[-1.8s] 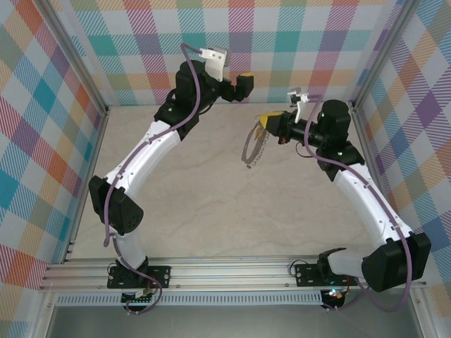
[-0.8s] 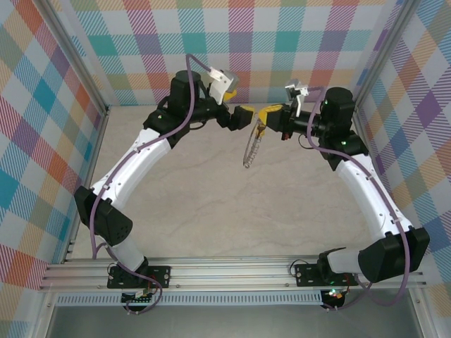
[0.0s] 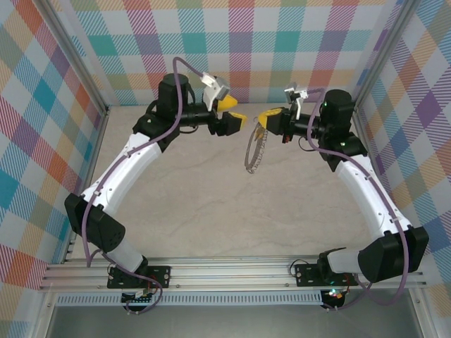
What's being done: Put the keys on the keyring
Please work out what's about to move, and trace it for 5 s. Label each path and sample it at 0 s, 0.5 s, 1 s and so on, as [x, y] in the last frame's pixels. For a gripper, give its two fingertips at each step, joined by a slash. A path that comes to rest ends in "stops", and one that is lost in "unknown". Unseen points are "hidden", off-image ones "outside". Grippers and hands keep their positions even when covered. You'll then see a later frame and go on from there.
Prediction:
metal key organizer with rings: [256, 146] [255, 147] [254, 147] [253, 147] [253, 146] [254, 142] [255, 139] [251, 140] [247, 141] [238, 135] [225, 125]
key with yellow tag: [259, 132] [259, 132] [258, 131] [257, 131] [258, 129] [259, 126] [260, 125] [258, 125] [256, 125] [252, 124] [253, 122]
robot's left gripper: [236, 103]/[246, 118] [245, 107]/[248, 119] [252, 113]/[255, 124] [254, 116]/[256, 125] [257, 120]/[257, 122] [258, 118]/[258, 119] [259, 116]/[259, 116] [259, 116]/[259, 116] [259, 116]/[259, 116] [259, 114]/[259, 114] [260, 110]/[260, 111]
robot's right gripper: [259, 117]/[260, 117] [259, 117]/[259, 116] [258, 117]/[258, 116] [257, 117]/[257, 116] [257, 116]/[257, 116] [262, 116]/[266, 112] [266, 126]/[271, 122] [260, 124]/[264, 121] [261, 121]/[261, 120] [256, 121]/[257, 120] [248, 123]/[251, 120]

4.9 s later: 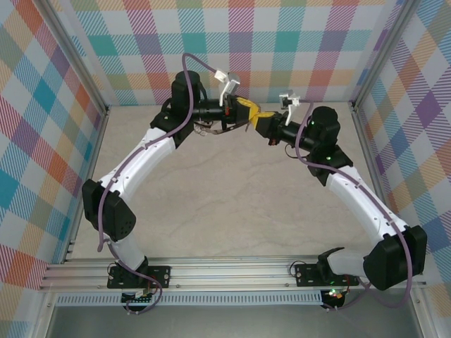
metal key organizer with rings: [222, 124] [235, 127] [245, 133] [261, 140] [264, 143] [266, 143] [265, 140] [262, 140] [260, 139] [258, 138] [256, 141]
key with yellow tag: [250, 123] [266, 120] [263, 123] [264, 127] [266, 126] [266, 126] [267, 125] [265, 124] [264, 123] [263, 125] [261, 130]
robot's left gripper: [259, 110]/[259, 110] [264, 112]/[264, 112] [264, 114]/[264, 114] [264, 113]/[264, 113] [265, 112]/[265, 112] [265, 112]/[265, 112] [265, 112]/[265, 112] [265, 112]/[265, 112] [265, 112]/[265, 112] [261, 107]/[262, 114] [249, 105]/[251, 116]
robot's right gripper: [250, 119]/[251, 118] [274, 123]/[279, 117] [270, 115]/[272, 113] [273, 113]/[274, 112] [270, 115]/[270, 113] [269, 114]/[270, 111] [276, 112]/[277, 109] [268, 114]/[269, 111] [267, 113]/[267, 113] [266, 109]/[266, 109] [265, 117]/[265, 117]

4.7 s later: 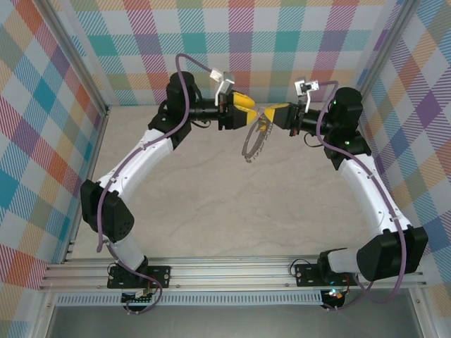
metal key organizer with rings: [257, 138] [255, 143] [254, 146] [253, 148] [254, 149] [259, 147] [259, 139] [260, 135] stops
key with yellow tag: [262, 126] [260, 132] [258, 136] [258, 138] [258, 138] [263, 133] [264, 126] [264, 123] stops
robot's left gripper: [253, 104]/[255, 114] [250, 108]/[252, 117] [258, 118]/[259, 126] [259, 120]/[259, 125] [259, 123]/[259, 123] [263, 121]/[263, 121] [264, 111]/[264, 111] [265, 108]/[265, 108] stops
robot's right gripper: [265, 111]/[266, 111] [264, 118]/[264, 118] [261, 123]/[261, 123] [260, 124]/[260, 124] [260, 123]/[260, 123] [274, 122]/[277, 118] [270, 129]/[273, 125] [263, 127]/[265, 123] [260, 125]/[260, 125] [261, 124]/[261, 124] [264, 127]/[264, 127]

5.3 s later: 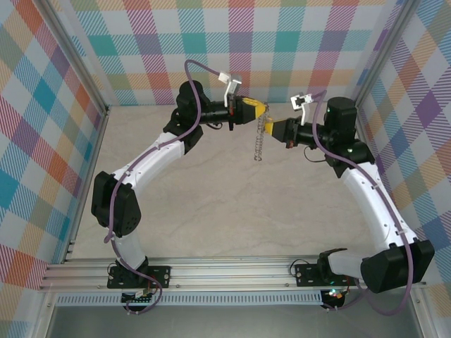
metal key organizer with rings: [261, 134] [259, 136] [259, 134] [262, 136] [261, 138] [263, 138] [266, 138] [269, 140] [268, 144] [266, 148] [254, 151]
key with yellow tag: [268, 123] [271, 123] [271, 116] [272, 113] [272, 122] [272, 118] [274, 118] [275, 120] [273, 130] [270, 140] [260, 164]
robot's left gripper: [265, 108]/[265, 108] [265, 110]/[265, 110] [265, 110]/[265, 110] [266, 111]/[266, 111] [266, 112]/[266, 112] [266, 112]/[266, 112] [265, 110]/[265, 111] [242, 93]/[252, 103] [215, 100]/[231, 104] [211, 99]/[227, 100] [212, 100]/[228, 101]
robot's right gripper: [267, 126]/[267, 126] [269, 127]/[270, 127] [270, 121]/[270, 121] [271, 115]/[272, 115] [271, 126]/[271, 125] [271, 120]/[272, 120] [272, 118]/[272, 118] [275, 122]/[275, 122] [271, 131]/[272, 131] [271, 135]/[271, 136] [260, 163]/[261, 163]

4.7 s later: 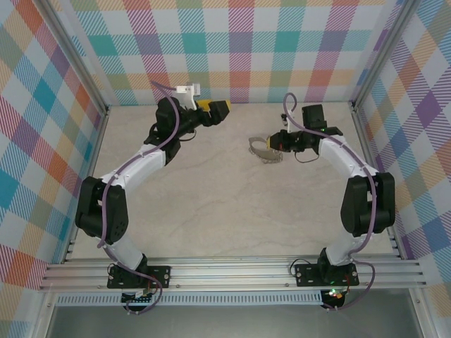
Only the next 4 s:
metal key organizer with rings: [266, 149] [252, 157] [250, 166] stops
key with yellow tag: [269, 144] [256, 173] [248, 187] [245, 189] stops
robot's left gripper: [212, 101]/[228, 102] [212, 100]/[228, 100] [213, 101]/[228, 101] [215, 103]/[229, 103] [174, 111]/[198, 115] [143, 170]/[168, 169] [137, 171]/[161, 168] [146, 166]/[169, 165] [146, 166]/[169, 165]
robot's right gripper: [268, 144]/[268, 144] [256, 174]/[256, 175] [244, 189]/[246, 189] [241, 178]/[256, 182] [281, 150]/[304, 154] [306, 168]/[330, 175] [306, 166]/[330, 169] [299, 160]/[322, 160] [299, 161]/[322, 161]

